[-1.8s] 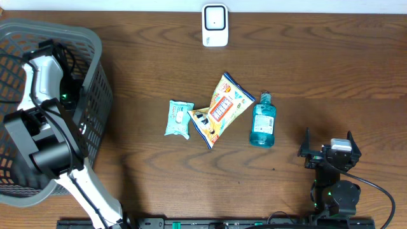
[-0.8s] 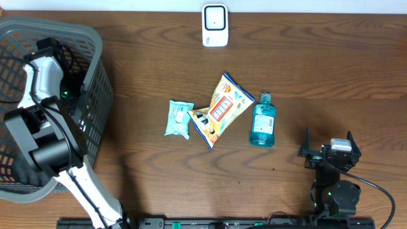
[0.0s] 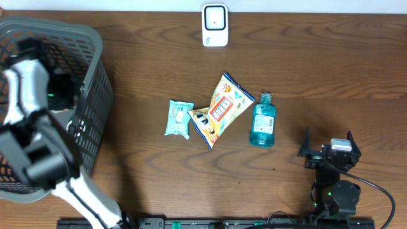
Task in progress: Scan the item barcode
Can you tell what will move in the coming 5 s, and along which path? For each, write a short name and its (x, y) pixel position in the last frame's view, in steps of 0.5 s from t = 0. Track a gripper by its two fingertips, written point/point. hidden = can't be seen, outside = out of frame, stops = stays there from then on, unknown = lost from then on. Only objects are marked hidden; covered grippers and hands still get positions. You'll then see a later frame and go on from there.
robot's left gripper: (70, 106)/(70, 98) (73, 77)/(76, 67) (199, 104)/(207, 101) (227, 130)/(236, 131) (212, 122)/(244, 130) (58, 72)/(97, 47) (27, 139)/(43, 105) (67, 144)/(79, 116) (80, 142)/(90, 118) (83, 135)/(90, 120) (52, 120)/(60, 100)

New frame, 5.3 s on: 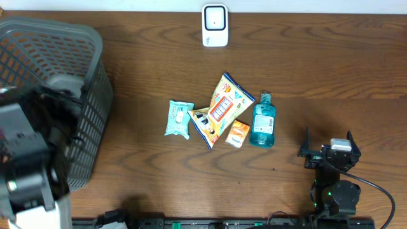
robot's left gripper: (60, 114)/(68, 93) (153, 135)/(169, 124) (197, 156)/(209, 143) (208, 159)/(217, 142) (199, 140)/(221, 119) (160, 10)/(211, 6) (76, 8)/(132, 6) (15, 73)/(76, 60) outside/(35, 187) outside (6, 201)/(64, 212)

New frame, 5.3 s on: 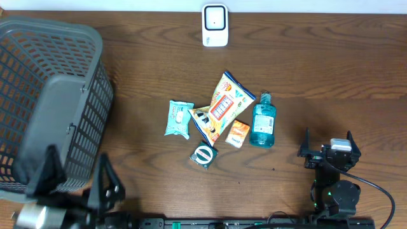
robot's left gripper: (55, 143)/(102, 150) (99, 125)/(135, 128) (97, 135)/(129, 128) (78, 144)/(109, 129) (104, 133)/(137, 131) (106, 128)/(140, 128) stops
robot's right gripper: (309, 128)/(346, 131) (308, 128)/(346, 131) (308, 128)/(346, 131) (308, 128)/(346, 131) (308, 128)/(346, 131) (308, 128)/(346, 131) (308, 128)/(346, 131) (308, 128)/(346, 131) (289, 129)/(318, 127) (286, 124)/(315, 123) (231, 115)/(253, 109)

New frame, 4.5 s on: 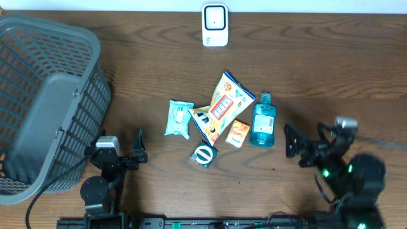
small orange and white packet: (237, 134) (237, 134) (237, 134) (237, 134) (237, 134) (238, 135) (239, 136) (247, 145) (242, 154) (221, 154) (212, 146)
robot's right gripper: (286, 124)/(315, 123) (231, 115)/(253, 109) (221, 122)/(241, 126) (227, 124)/(245, 127) (228, 126)/(243, 128) (228, 132)/(240, 132) (235, 133)/(242, 134) (246, 140)/(246, 140) (244, 152)/(244, 152) (223, 149)/(223, 149) (215, 144)/(215, 144)

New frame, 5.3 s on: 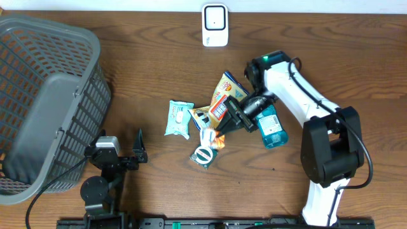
small orange and white packet: (212, 139) (217, 134) (211, 87) (212, 55) (213, 23) (223, 20) (234, 24) (350, 26) (389, 76) (388, 79) (386, 82)
robot's right gripper: (216, 135)/(216, 135) (221, 132)/(221, 132) (213, 85)/(213, 85) (218, 31)/(218, 31) (217, 20)/(217, 20) (211, 18)/(211, 18) (241, 24)/(241, 24) (348, 28)/(348, 28) (385, 69)/(389, 73) (374, 59)/(396, 78) (319, 39)/(349, 58)

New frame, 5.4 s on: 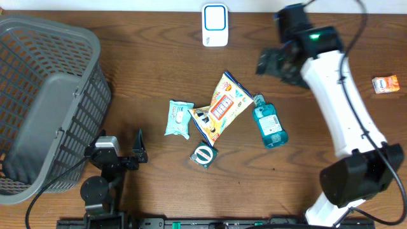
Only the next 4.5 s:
yellow snack bag: (222, 108) (222, 108) (222, 108) (221, 107) (220, 103) (220, 102) (219, 102) (224, 103) (235, 104) (234, 106)
robot's right gripper: (258, 73)/(291, 81) (239, 98)/(270, 94) (216, 85)/(242, 97) (217, 113)/(221, 116) (218, 94)/(231, 98) (217, 94)/(233, 98) (222, 103)/(224, 104) (222, 106)/(222, 106) (231, 104)/(231, 106) (230, 105)/(230, 105)

